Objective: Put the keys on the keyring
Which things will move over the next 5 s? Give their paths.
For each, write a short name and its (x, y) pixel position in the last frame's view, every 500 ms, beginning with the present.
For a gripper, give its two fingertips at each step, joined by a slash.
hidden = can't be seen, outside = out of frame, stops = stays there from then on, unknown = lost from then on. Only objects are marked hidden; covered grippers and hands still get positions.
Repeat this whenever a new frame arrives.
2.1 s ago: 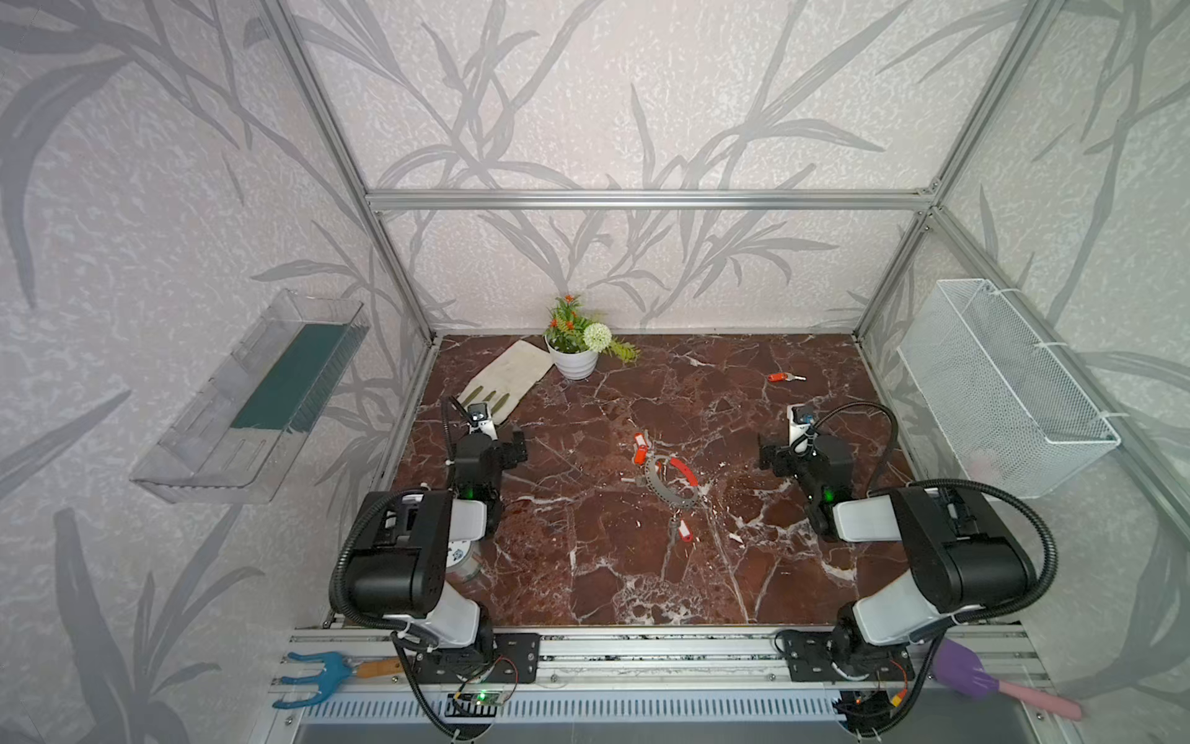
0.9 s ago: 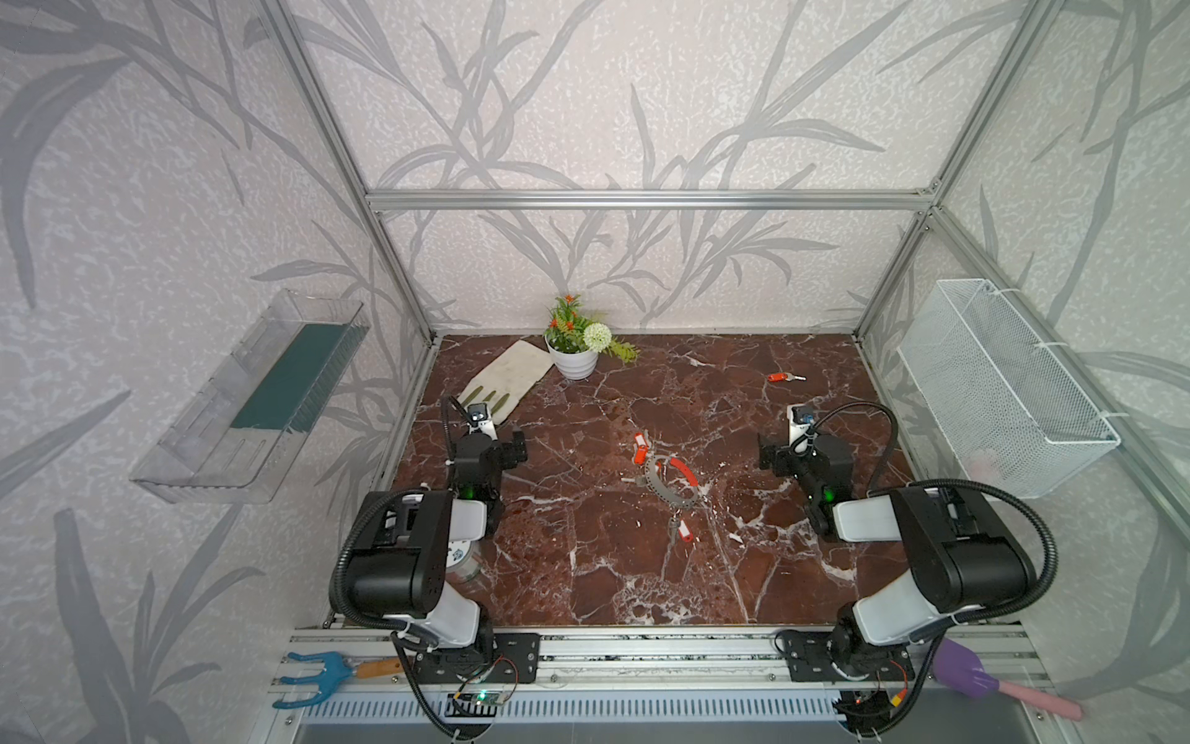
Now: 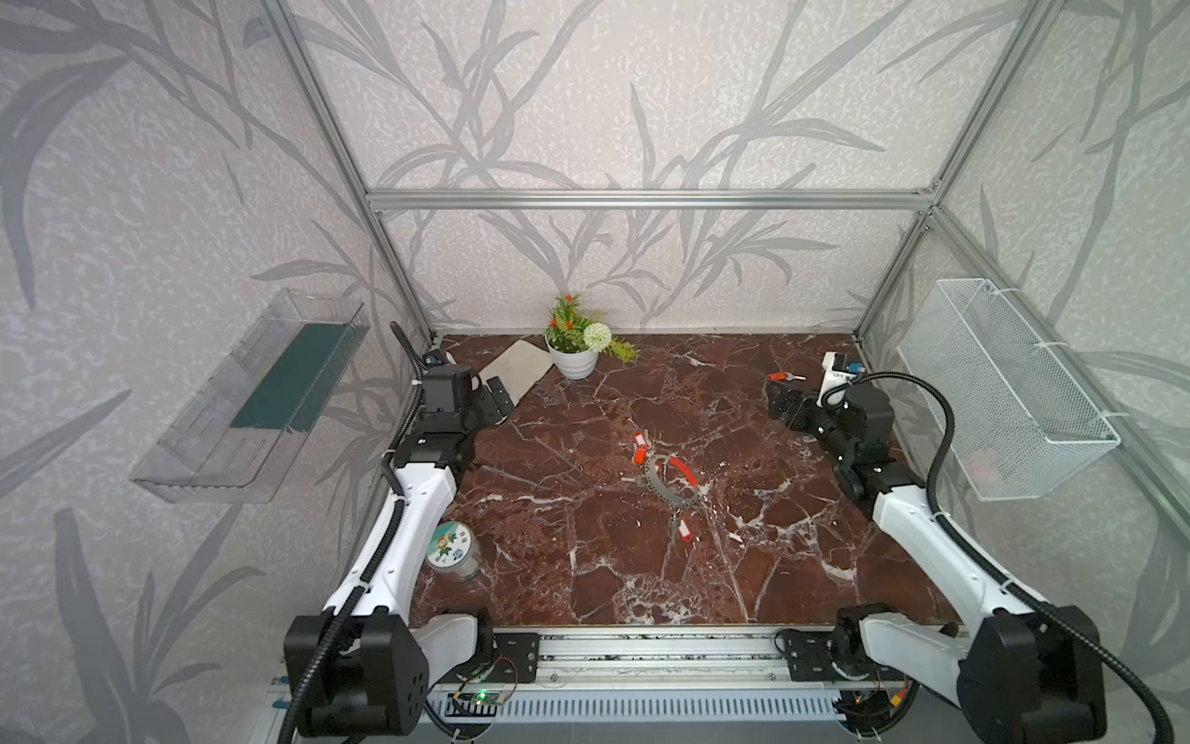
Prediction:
metal keyring with red handle and tags: (667, 484) (667, 484) (667, 484) (667, 484) (667, 484) (674, 484) (696, 485) (689, 488) (668, 489) (665, 495) (668, 499)
robot's left gripper: (454, 408)/(498, 387) (477, 422)/(520, 402) (540, 435)/(577, 428) (555, 443)/(591, 440) (555, 445)/(591, 442) (554, 444)/(591, 443) (556, 445)/(592, 443) (565, 442)/(599, 441) (585, 438)/(609, 437) stops
robot's right gripper: (769, 383)/(809, 391) (747, 399)/(775, 416) (688, 462)/(725, 465) (683, 499)/(706, 502) (679, 499)/(694, 502) (693, 504)/(693, 504) (701, 465)/(701, 465) (695, 454)/(695, 454) (673, 462)/(673, 462) (671, 472)/(671, 472) (703, 504)/(703, 504)

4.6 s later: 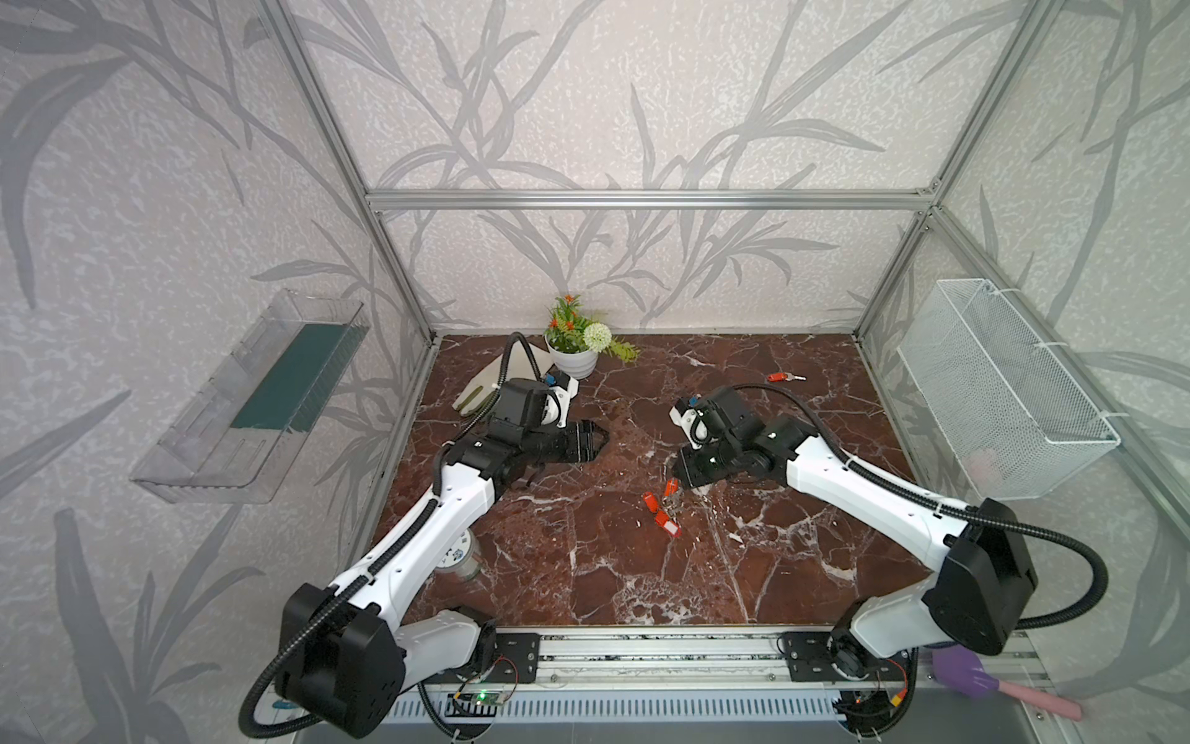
robot's right gripper: (674, 472)/(674, 472) (708, 514)/(708, 514) (709, 527)/(709, 527) (710, 536)/(718, 535) (702, 538)/(714, 536) (702, 534)/(710, 532) (709, 535)/(713, 534) stops

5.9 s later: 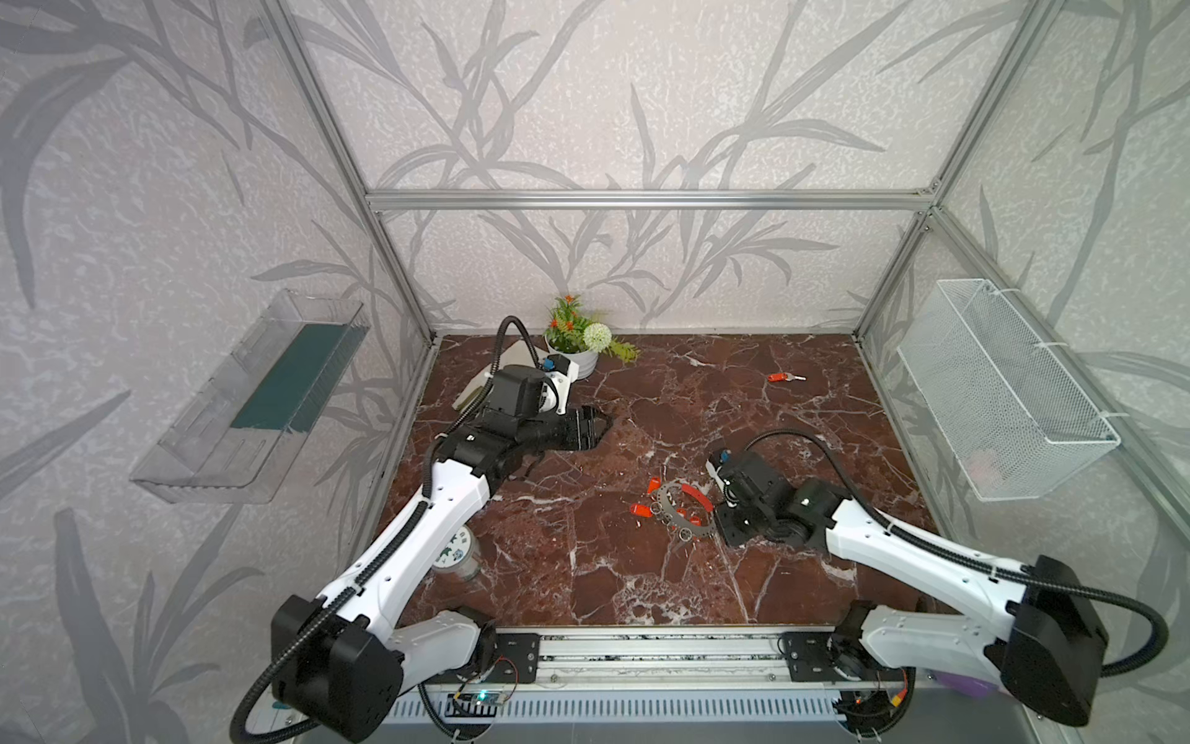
metal keyring with red handle and tags: (679, 506) (677, 505) (675, 504) (695, 504) (683, 456) (677, 407) (670, 400) (656, 402) (658, 399) (660, 396) (673, 391)
robot's left gripper: (588, 421)/(612, 421) (587, 426)/(611, 426) (586, 426)/(610, 426) (586, 424)/(610, 424) (598, 373)/(618, 374) (626, 353)/(636, 356) (648, 362)/(653, 366) (660, 368)/(663, 370) (664, 369)/(664, 369) stops
robot's right gripper: (715, 519)/(725, 514) (706, 541)/(716, 535) (713, 534)/(714, 534) (709, 500)/(709, 500) (695, 424)/(695, 424) (679, 371)/(679, 371) (672, 366)/(672, 366) (668, 368)/(668, 368) (669, 367)/(669, 367) (687, 369)/(689, 364) (701, 359)/(703, 357)

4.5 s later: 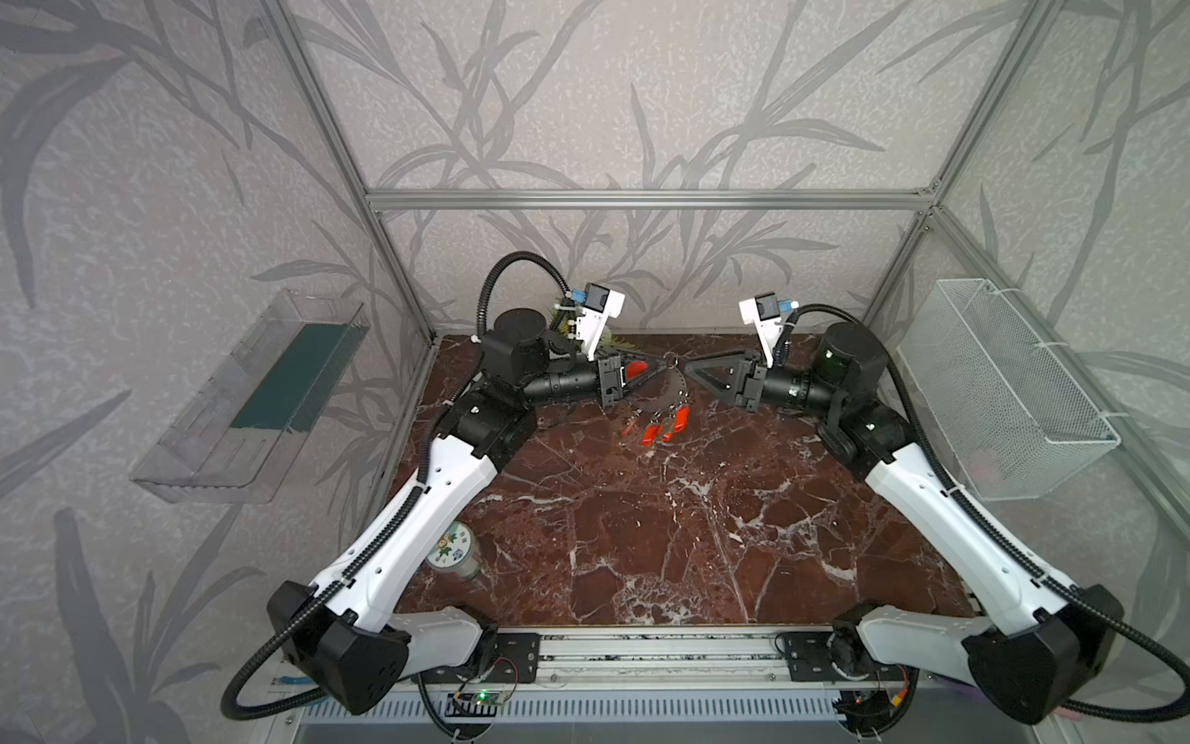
metal keyring with red handle and tags: (660, 396) (673, 391) (658, 391) (660, 392) (661, 394) (661, 399) (666, 401) (676, 415) (679, 435) stops
robot's left gripper: (665, 365)/(665, 365) (668, 362)/(668, 362) (668, 362)/(668, 362) (668, 362)/(668, 362) (669, 363)/(669, 363) (669, 363)/(669, 363) (665, 369)/(669, 372) (661, 387)/(666, 392) (665, 397)/(669, 401) stops
robot's right gripper: (687, 369)/(689, 364) (701, 359)/(703, 357) (669, 374)/(671, 371) (683, 370)/(685, 368) (680, 361)/(681, 359) (677, 358)/(677, 358) (677, 365)/(677, 365) (680, 379)/(680, 379) (678, 401)/(678, 401) stops

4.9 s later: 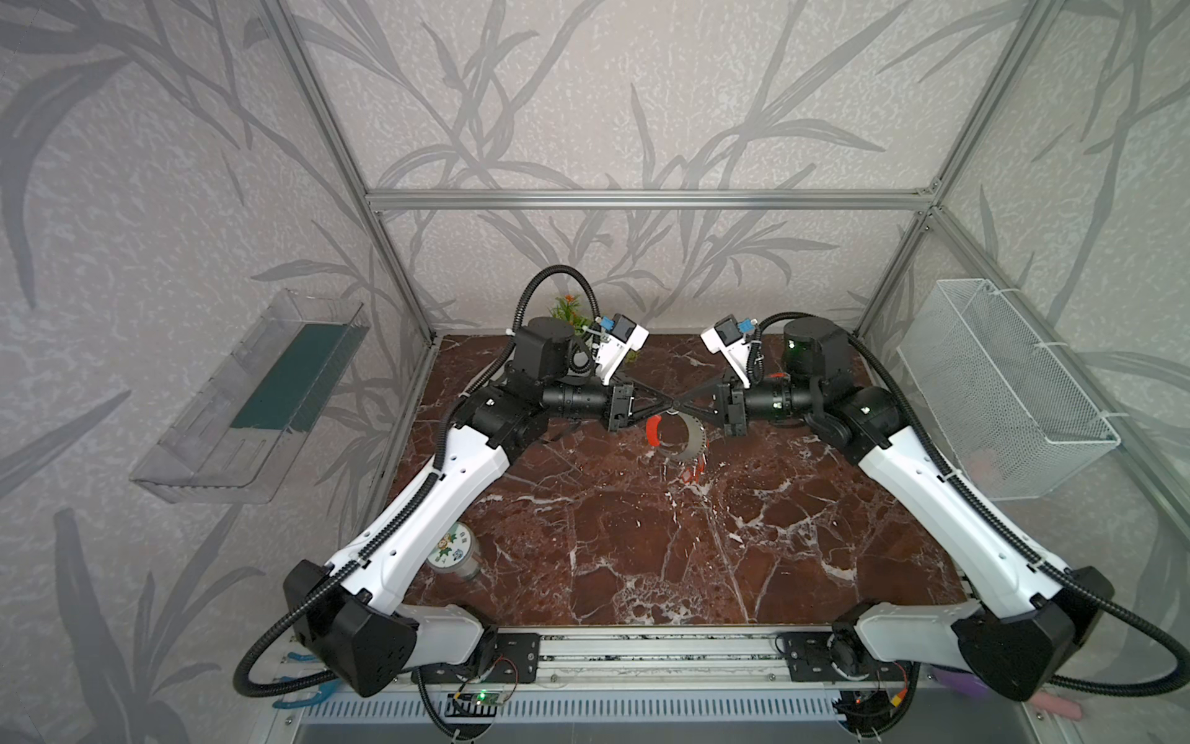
metal keyring with red handle and tags: (677, 439) (676, 441) (670, 434) (667, 420) (675, 414) (682, 416) (677, 425) (665, 405) (677, 428) stops
robot's left gripper: (669, 403)/(671, 404) (669, 404)/(671, 405) (672, 405)/(672, 405) (674, 396)/(674, 396) (673, 376)/(673, 376) (674, 378)/(674, 378) (673, 377)/(673, 377) (666, 392)/(671, 396) (664, 397)/(667, 399) (673, 395)/(675, 397) (657, 381)/(659, 382)
robot's right gripper: (674, 404)/(674, 404) (674, 405)/(674, 405) (674, 405)/(676, 403) (697, 391)/(700, 388) (687, 383)/(689, 380) (680, 379)/(681, 377) (679, 378)/(679, 378) (682, 380)/(682, 380) (680, 391)/(680, 391) stops

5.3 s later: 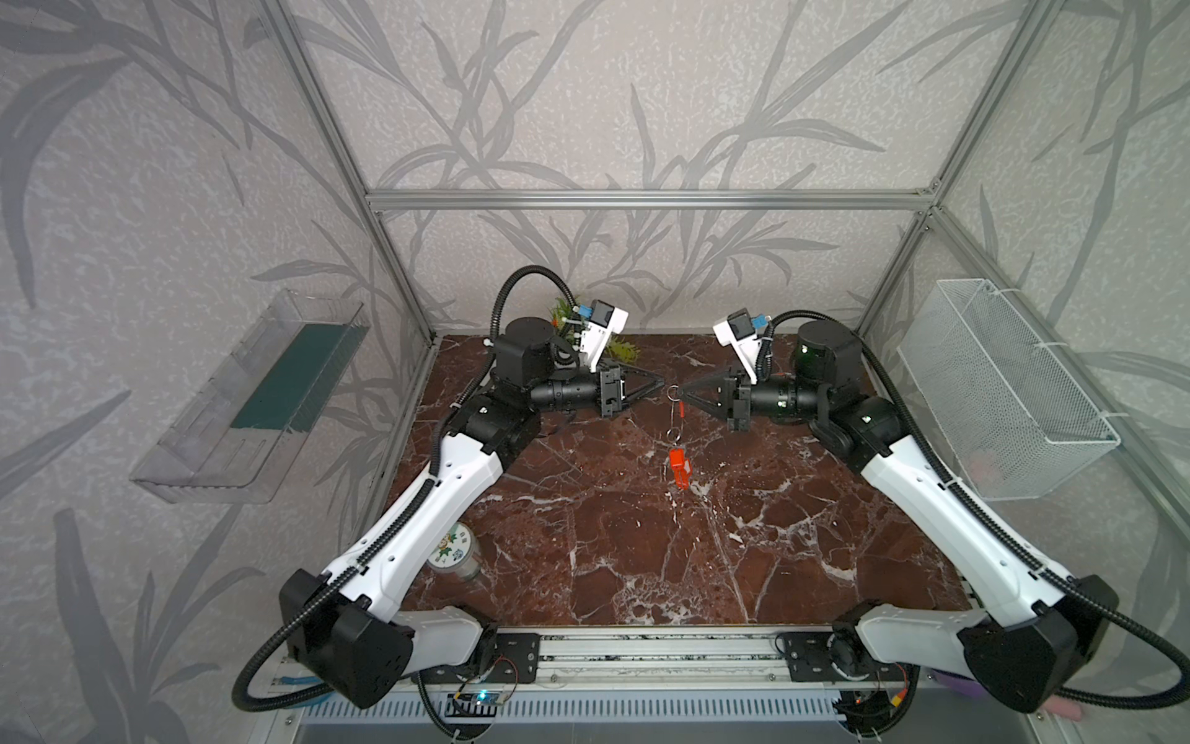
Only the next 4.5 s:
metal keyring with red handle and tags: (677, 433) (667, 422) (666, 422) (668, 426) (671, 431) (653, 418) (643, 418) (637, 417) stops
robot's left gripper: (661, 381)/(663, 382) (670, 390)/(672, 391) (672, 392)/(673, 392) (673, 393)/(674, 393) (669, 399)/(669, 399) (661, 393)/(661, 393) (646, 387)/(646, 387) (639, 384)/(639, 384) (638, 374)/(639, 374) (641, 373)/(641, 373)
robot's right gripper: (679, 392)/(679, 392) (678, 390)/(678, 390) (678, 391)/(678, 391) (678, 391)/(678, 391) (697, 386)/(703, 379) (706, 385)/(737, 377) (745, 389)/(784, 398) (753, 370)/(787, 383) (749, 358)/(780, 371) (750, 358)/(781, 372)

